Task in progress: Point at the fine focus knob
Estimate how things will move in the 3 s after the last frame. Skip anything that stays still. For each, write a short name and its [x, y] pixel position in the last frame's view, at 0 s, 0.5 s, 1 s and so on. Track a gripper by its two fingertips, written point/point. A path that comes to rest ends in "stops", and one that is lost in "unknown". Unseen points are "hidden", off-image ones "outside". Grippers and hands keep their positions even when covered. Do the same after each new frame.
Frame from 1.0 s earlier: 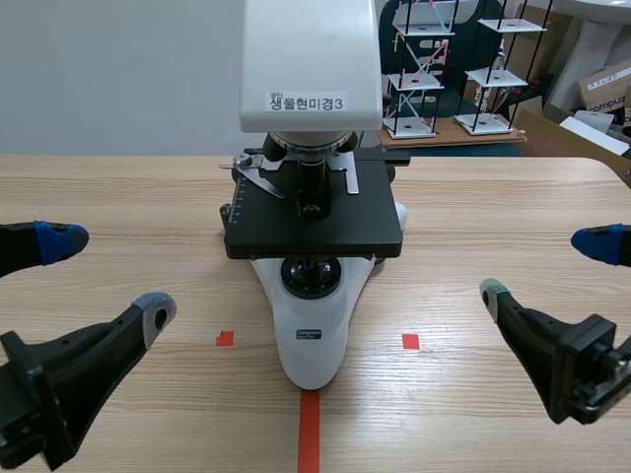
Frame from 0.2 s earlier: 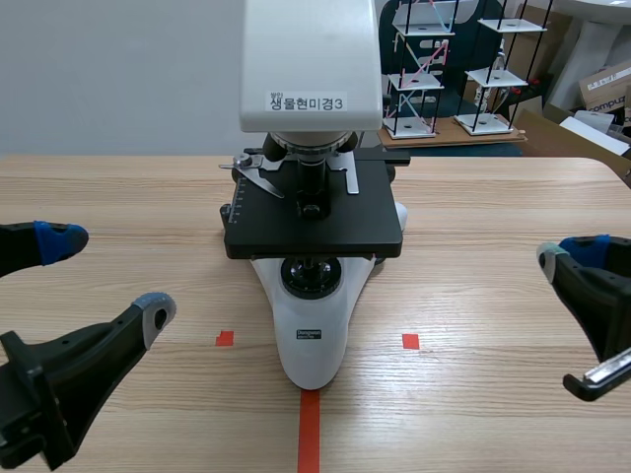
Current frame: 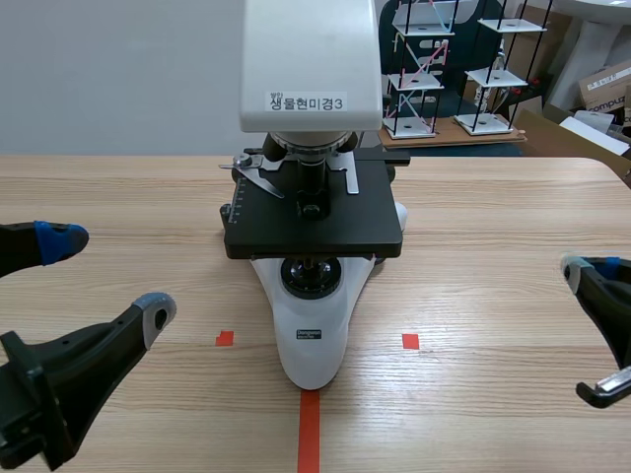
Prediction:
robot's right gripper: [592, 269]/[592, 269] [591, 238]/[591, 238] [507, 169]/[507, 169] [472, 165]/[472, 165] stops

